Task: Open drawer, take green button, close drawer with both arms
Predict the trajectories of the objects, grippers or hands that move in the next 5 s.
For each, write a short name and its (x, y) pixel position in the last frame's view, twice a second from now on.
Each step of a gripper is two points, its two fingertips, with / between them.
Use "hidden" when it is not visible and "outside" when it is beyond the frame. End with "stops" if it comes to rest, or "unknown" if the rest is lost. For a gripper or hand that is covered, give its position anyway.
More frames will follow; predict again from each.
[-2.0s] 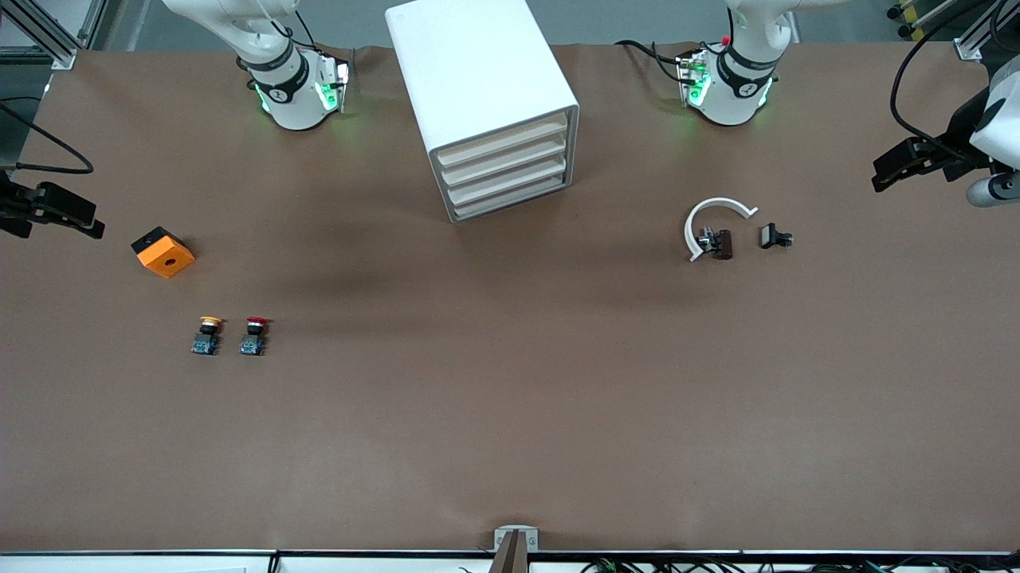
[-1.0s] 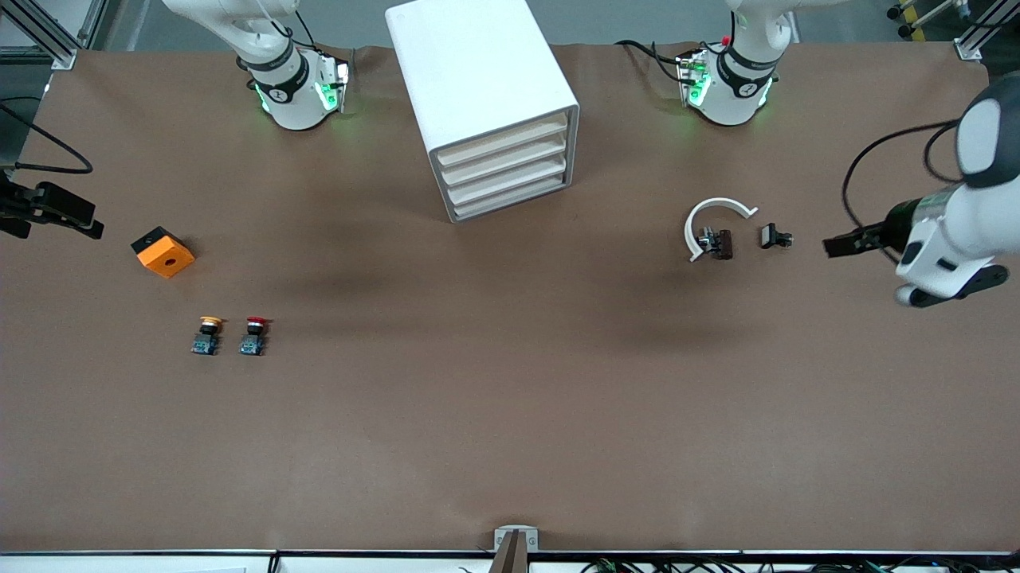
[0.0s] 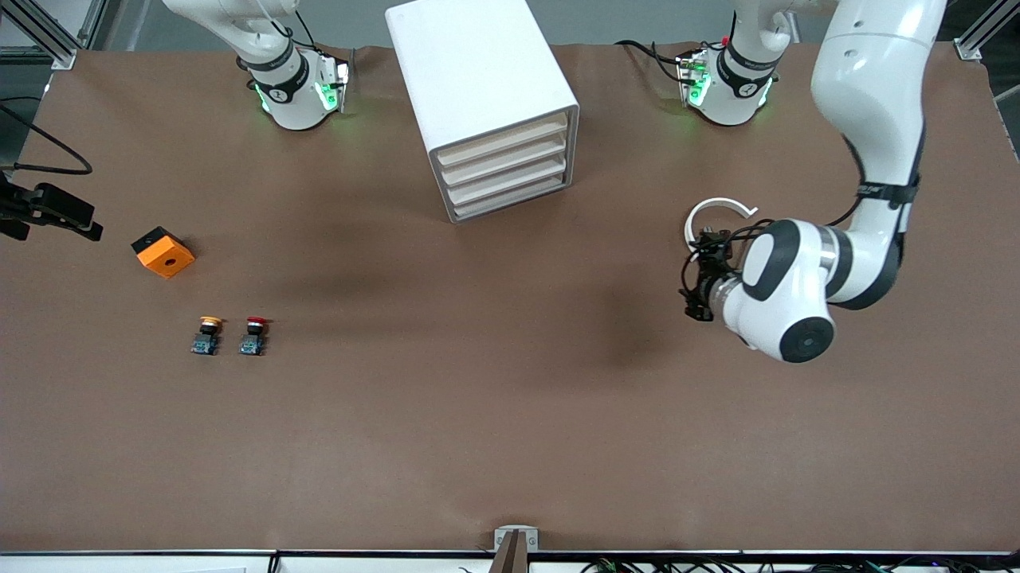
white drawer: (496, 146) (496, 146) (496, 146) (496, 146) (497, 149) (501, 159) (506, 170) (513, 184) (524, 210) stops
green push button: hidden hidden hidden hidden hidden hidden hidden (519, 195) (531, 221) stops
robot's left gripper: (684, 288)/(692, 244) (605, 267)/(603, 229) (558, 237)/(550, 202) (533, 211)/(524, 180) (524, 194)/(515, 166) (517, 179)/(512, 164) (515, 173)/(514, 169) (537, 212)/(536, 209) (556, 243)/(553, 234) (598, 296)/(586, 264) (666, 336)/(658, 294)
robot's right gripper: (30, 234)/(98, 235) (30, 234)/(98, 235) (30, 234)/(98, 235) (30, 234)/(98, 235) (30, 234)/(98, 235) (30, 234)/(98, 235) (30, 234)/(98, 235) (33, 235)/(101, 235) (118, 212)/(182, 221) (280, 157)/(336, 182) (406, 176)/(447, 210)

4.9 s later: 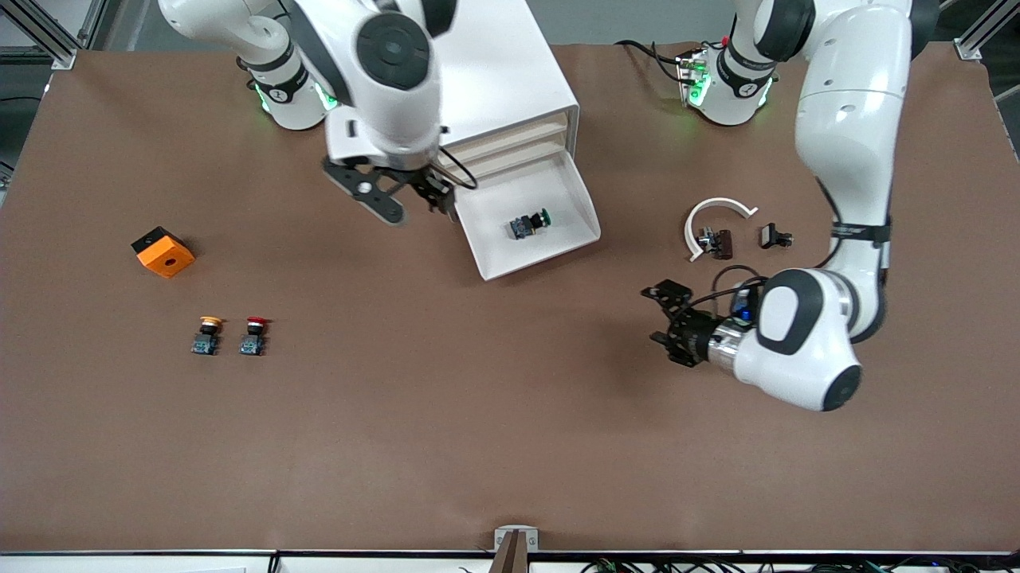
white drawer: (524, 212) (524, 212) (524, 212) (524, 212) (524, 212) (524, 212) (524, 212) (524, 212) (524, 212) (524, 212) (505, 166)
green push button: (529, 223) (529, 223) (529, 223) (529, 223) (529, 223) (529, 223) (529, 223) (531, 227) (428, 221) (314, 259) (286, 307)
robot's left gripper: (653, 332)/(644, 292) (718, 344)/(726, 294) (797, 342)/(830, 298) (803, 331)/(852, 302) (810, 319)/(864, 300) (778, 315)/(830, 299) (744, 312)/(793, 294) (678, 334)/(718, 307) (602, 335)/(635, 306) (549, 285)/(584, 263) (519, 226)/(556, 210)
robot's right gripper: (388, 171)/(432, 204) (463, 203)/(495, 238) (500, 218)/(525, 254) (501, 218)/(524, 254) (505, 211)/(528, 247) (511, 219)/(528, 246) (515, 227)/(525, 242) (518, 229)/(528, 246) (404, 228)/(421, 244) (296, 276)/(318, 283) (268, 327)/(288, 330)

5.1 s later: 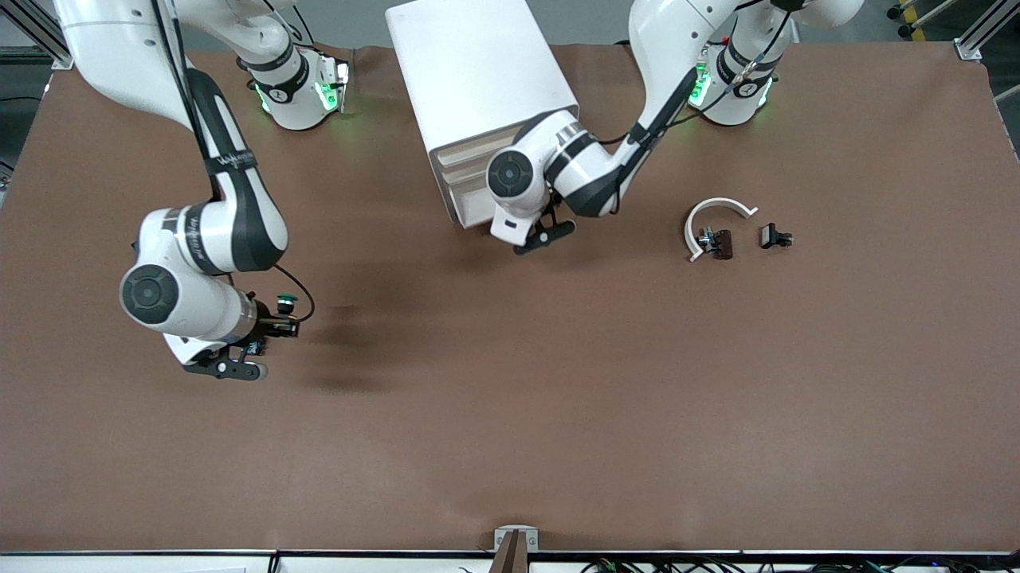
green push button: (284, 314) (308, 333) (311, 334) (304, 337) stops
robot's left gripper: (516, 218)/(553, 201) (508, 195)/(542, 176) (535, 246)/(566, 218) (612, 318)/(641, 282) (716, 327)/(748, 292) (803, 308)/(841, 275) (846, 270)/(895, 244) (860, 231)/(917, 209) (860, 230)/(919, 210) (872, 229)/(936, 210) (870, 194)/(937, 179)
robot's right gripper: (272, 330)/(291, 332) (296, 346)/(314, 349) (296, 347)/(314, 349) (289, 351)/(307, 353) (285, 352)/(306, 355) (271, 346)/(312, 350) (226, 297)/(275, 301) (148, 239)/(203, 245) (50, 216)/(112, 220) stops

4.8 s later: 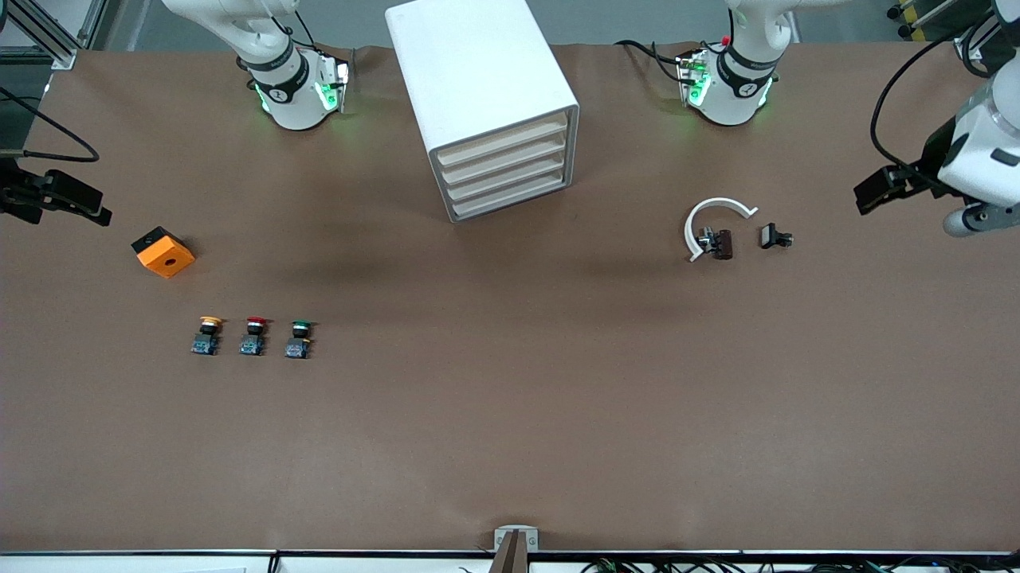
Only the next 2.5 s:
robot's left gripper: (863, 209)/(929, 193) (875, 179)/(943, 167) (875, 180)/(941, 171) (876, 186)/(943, 177) stops

